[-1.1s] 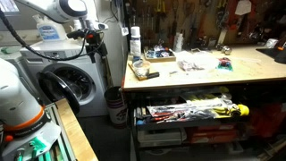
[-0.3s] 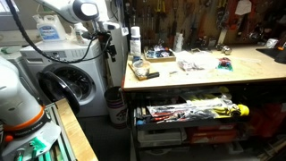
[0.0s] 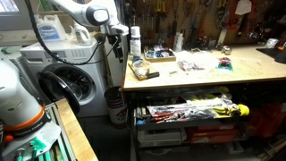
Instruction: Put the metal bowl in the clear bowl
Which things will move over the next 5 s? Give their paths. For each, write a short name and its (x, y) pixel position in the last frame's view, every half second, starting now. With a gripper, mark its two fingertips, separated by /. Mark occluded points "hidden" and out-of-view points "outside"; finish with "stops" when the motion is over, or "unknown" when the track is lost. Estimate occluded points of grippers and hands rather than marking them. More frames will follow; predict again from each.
small metal bowl: (137, 62) (137, 62) (137, 62) (137, 62) (137, 62) (136, 61) (134, 55) (129, 54) (134, 57) (140, 60) (143, 62)
gripper: (122, 62)/(118, 58) (128, 62)/(129, 56) (130, 65)/(134, 59) (132, 66)/(136, 60) (135, 67)/(137, 64) (136, 65)/(136, 65) (134, 59)/(135, 58) (128, 58)/(128, 57) (134, 61)/(134, 61) (139, 65)/(139, 65) (144, 66)/(144, 66)

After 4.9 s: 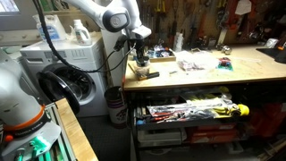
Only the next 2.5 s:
small metal bowl: (143, 61) (143, 66) (143, 69) stops
gripper: (143, 66)/(143, 66) (144, 68)/(144, 66) (145, 67)/(144, 62) (143, 59)/(141, 53) (127, 47)/(130, 41) (120, 43)/(127, 38)

